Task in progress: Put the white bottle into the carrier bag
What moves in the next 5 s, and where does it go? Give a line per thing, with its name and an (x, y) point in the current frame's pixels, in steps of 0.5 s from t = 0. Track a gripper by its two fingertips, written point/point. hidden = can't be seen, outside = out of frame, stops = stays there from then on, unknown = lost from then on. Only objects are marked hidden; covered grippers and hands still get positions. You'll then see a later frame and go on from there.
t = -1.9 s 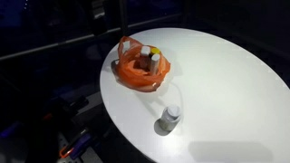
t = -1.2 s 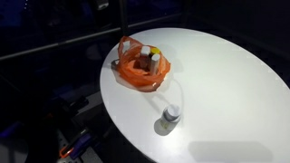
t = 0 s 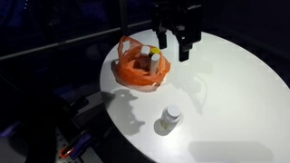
white pill bottle: (170, 118) (170, 118) (170, 118) (170, 118) (170, 118) (170, 118) (171, 118) (173, 119) (175, 115) (175, 96) (168, 73)
gripper: (183, 61)/(164, 50) (179, 78)/(167, 63) (177, 80)/(167, 65) (176, 91)/(167, 74) (179, 107)/(171, 86) (181, 119)/(173, 97) (176, 124)/(170, 101) (173, 122)/(169, 107) (177, 115)/(173, 105) (177, 92)/(172, 85) (171, 67)/(165, 62)

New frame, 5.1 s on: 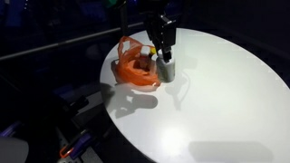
white pill bottle: (165, 67) (156, 57) (146, 47) (145, 48) (142, 49) (137, 51) (133, 55) (135, 55) (137, 54) stops
gripper: (168, 60)/(161, 56) (156, 44)/(148, 41) (149, 40)/(140, 37) (149, 41)/(140, 39) (145, 42)/(136, 40) (140, 45)/(132, 44) (136, 51)/(129, 49) (138, 46)/(131, 44) (140, 46)/(133, 44) (141, 50)/(134, 48) (146, 48)/(133, 45)

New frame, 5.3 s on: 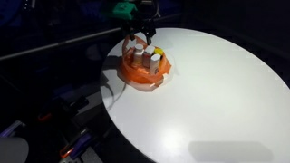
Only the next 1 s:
gripper: (149, 44)/(134, 40) (147, 40)/(131, 35) (139, 28)/(122, 21)

